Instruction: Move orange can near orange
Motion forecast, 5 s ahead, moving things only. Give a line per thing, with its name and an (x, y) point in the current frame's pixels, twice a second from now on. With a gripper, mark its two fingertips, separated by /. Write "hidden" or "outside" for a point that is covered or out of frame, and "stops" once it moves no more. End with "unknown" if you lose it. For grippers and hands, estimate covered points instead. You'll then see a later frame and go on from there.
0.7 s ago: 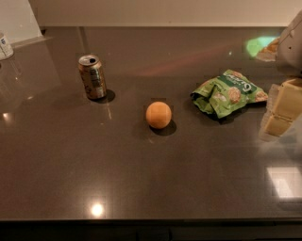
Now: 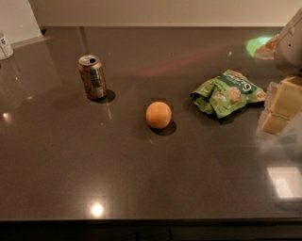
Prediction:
orange soda can: (93, 77) (93, 77) (93, 77) (93, 77) (93, 77) (93, 77) (93, 77) (93, 77) (93, 76) (94, 74) (106, 74)
robot gripper: (263, 135)/(256, 55) (235, 123)/(232, 48) (203, 112)/(207, 44) (168, 101)/(180, 42) (134, 91)/(154, 40) (110, 89)/(132, 47) (93, 89)/(114, 51) (82, 87)/(100, 53) (79, 81)/(92, 56) (81, 74)/(91, 58) (94, 75)/(103, 57)

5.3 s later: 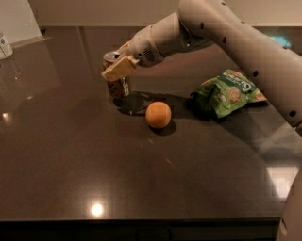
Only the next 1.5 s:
orange soda can: (117, 75) (130, 78) (142, 82) (147, 86)
robot gripper: (105, 76)/(113, 57) (120, 80)/(128, 60) (132, 84)/(139, 64) (138, 87)/(144, 66)

